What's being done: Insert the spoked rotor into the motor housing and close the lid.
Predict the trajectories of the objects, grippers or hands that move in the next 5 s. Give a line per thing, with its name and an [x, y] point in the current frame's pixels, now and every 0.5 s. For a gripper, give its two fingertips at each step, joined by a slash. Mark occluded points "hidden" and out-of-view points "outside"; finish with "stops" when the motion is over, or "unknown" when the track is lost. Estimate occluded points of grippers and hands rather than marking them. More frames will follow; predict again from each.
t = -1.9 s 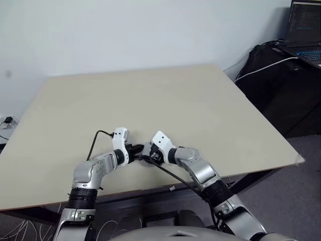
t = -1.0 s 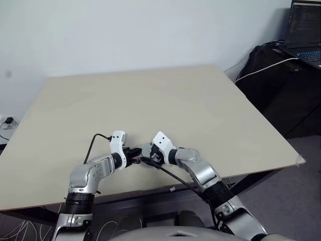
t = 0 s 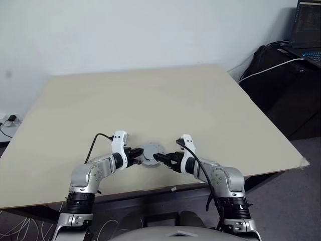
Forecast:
grey round motor lid: [152, 153] [151, 154] [149, 155] [148, 155] [147, 154] [147, 154] [146, 155] [144, 155] [143, 153] [144, 144] [142, 137]
grey round motor housing: [152, 156] [151, 157] [149, 158] [149, 158] [148, 158] [148, 158] [147, 159] [145, 159] [144, 157] [145, 148] [143, 141]
left gripper: [143, 150]/[142, 162] [142, 150]/[141, 162] [141, 150]/[139, 163] [141, 150]/[139, 163] [140, 151]/[138, 163] [139, 151]/[138, 163] [139, 151]/[137, 164] [143, 143]/[140, 161] [141, 140]/[137, 159] [135, 146]/[132, 158] [130, 150]/[128, 157]
right gripper: [153, 155]/[157, 159] [151, 155]/[156, 159] [150, 155]/[155, 160] [150, 153]/[156, 159] [150, 151]/[156, 158] [151, 152]/[157, 159] [152, 155]/[157, 161] [151, 156]/[156, 161] [150, 154]/[155, 160] [151, 146]/[156, 152] [151, 139]/[155, 146]

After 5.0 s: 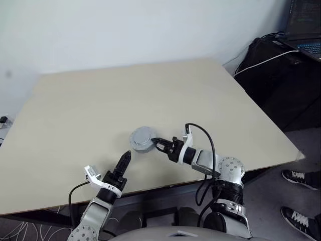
grey round motor lid: [142, 137] [135, 138] [133, 141] [133, 140] [125, 138] [117, 135] [105, 126] [106, 129] [105, 130] [103, 134] [104, 134]
grey round motor housing: [143, 141] [135, 143] [134, 145] [133, 145] [126, 142] [118, 139] [106, 129] [106, 132] [106, 132] [103, 137] [105, 137]
left gripper: [130, 150]/[128, 157] [132, 142]/[130, 152] [134, 141]/[132, 151] [132, 141]/[130, 151] [124, 138]/[123, 148] [116, 135]/[115, 144] [104, 125]/[104, 134] [105, 126]/[105, 135] [107, 124]/[107, 136] [106, 136]/[105, 144] [119, 147]/[101, 152]
right gripper: [151, 139]/[155, 146] [144, 141]/[149, 148] [142, 143]/[148, 149] [142, 143]/[147, 149] [147, 145]/[156, 146] [153, 146]/[165, 144] [154, 148]/[170, 136] [157, 153]/[172, 140] [156, 153]/[171, 140] [155, 154]/[170, 141] [166, 150]/[184, 140]

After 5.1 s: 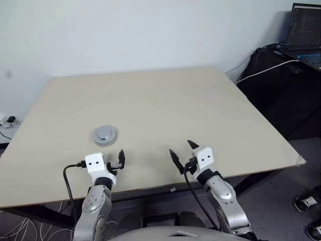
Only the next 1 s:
left gripper: [122, 149]/[100, 154] [126, 150]/[105, 149] [130, 149]/[108, 147]
right gripper: [169, 149]/[187, 140] [178, 148]/[198, 141] [180, 149]/[201, 142]

